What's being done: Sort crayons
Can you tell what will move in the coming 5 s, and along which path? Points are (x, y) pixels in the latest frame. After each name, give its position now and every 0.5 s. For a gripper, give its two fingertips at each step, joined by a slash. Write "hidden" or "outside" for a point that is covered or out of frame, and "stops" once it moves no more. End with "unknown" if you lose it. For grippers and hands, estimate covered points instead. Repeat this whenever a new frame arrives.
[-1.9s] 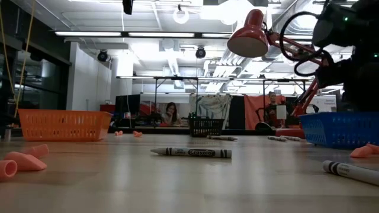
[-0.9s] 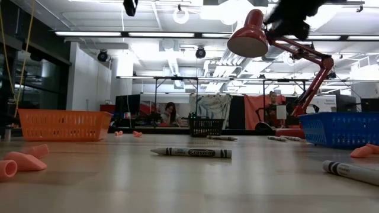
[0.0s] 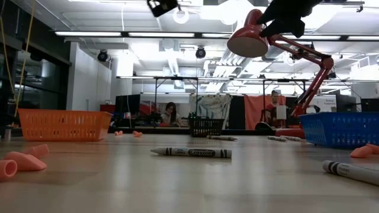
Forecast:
robot's left gripper: (164, 2)/(164, 2) outside outside outside outside outside outside outside outside outside outside
robot's right gripper: (258, 26)/(261, 36) (260, 30)/(263, 41) (255, 51)/(263, 63) (254, 72)/(261, 83) stops

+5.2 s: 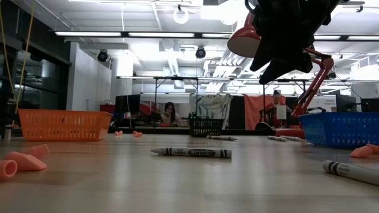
robot's left gripper: outside outside outside outside outside outside outside outside (203, 42)/(203, 42) (202, 95)/(202, 95) (200, 99)/(203, 98)
robot's right gripper: (253, 72)/(261, 84) (253, 72)/(261, 83) (253, 72)/(260, 83) (256, 71)/(261, 82) outside/(261, 17) outside outside/(225, 0) outside outside outside outside

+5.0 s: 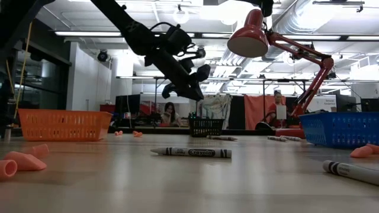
black plastic basket: (206, 128) (206, 128) (206, 128) (206, 128) (206, 128) (203, 127) (199, 125) (193, 123) (184, 124) (175, 126) (168, 127)
robot's left gripper: (200, 99)/(203, 98) (198, 97)/(198, 97) (193, 109)/(193, 109) (194, 108)/(196, 108) (191, 111)/(197, 110) (189, 117)/(197, 116) (183, 120)/(191, 119) (180, 128)/(188, 127) (177, 130)/(184, 129) (165, 130)/(169, 130) (157, 124)/(161, 125)
robot's right gripper: outside outside outside/(223, 4) outside/(224, 5) stops

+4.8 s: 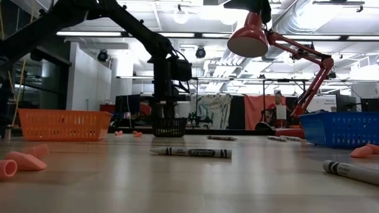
black plastic basket: (169, 127) (165, 127) (162, 127) (165, 127) (168, 127) (167, 127) (163, 127) (160, 127) (159, 127) (161, 127) (164, 127)
robot's left gripper: (161, 124)/(165, 124) (157, 127)/(161, 128) (149, 135)/(154, 136) (157, 135)/(157, 135) (174, 122)/(174, 122) (177, 123)/(180, 122) (160, 122)/(167, 122) (156, 127)/(161, 128) (152, 135)/(157, 135) (158, 134)/(159, 134) (172, 111)/(172, 111)
robot's right gripper: outside/(224, 6) outside/(224, 8) outside/(224, 9) outside/(225, 12) outside/(225, 12) stops

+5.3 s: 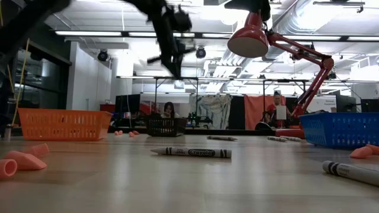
purple crayon: (178, 80) (187, 46) hidden (196, 17) (286, 57) (316, 78) hidden hidden hidden hidden hidden
robot's left gripper: (178, 79)/(178, 79) (191, 38)/(191, 38) outside (203, 6)/(203, 6) (292, 45)/(292, 45) (335, 64)/(335, 64) (327, 80)/(336, 72) (266, 59)/(269, 49) (221, 2)/outside outside outside
robot's right gripper: outside/(224, 7) outside outside outside outside outside outside outside outside outside outside

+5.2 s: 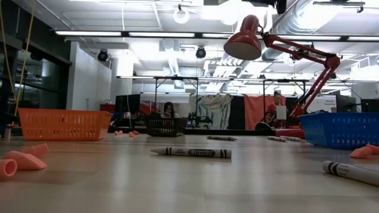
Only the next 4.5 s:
robot's right gripper: outside (246, 8)/(250, 21) (244, 14)/(248, 27) (234, 40)/(240, 51) stops

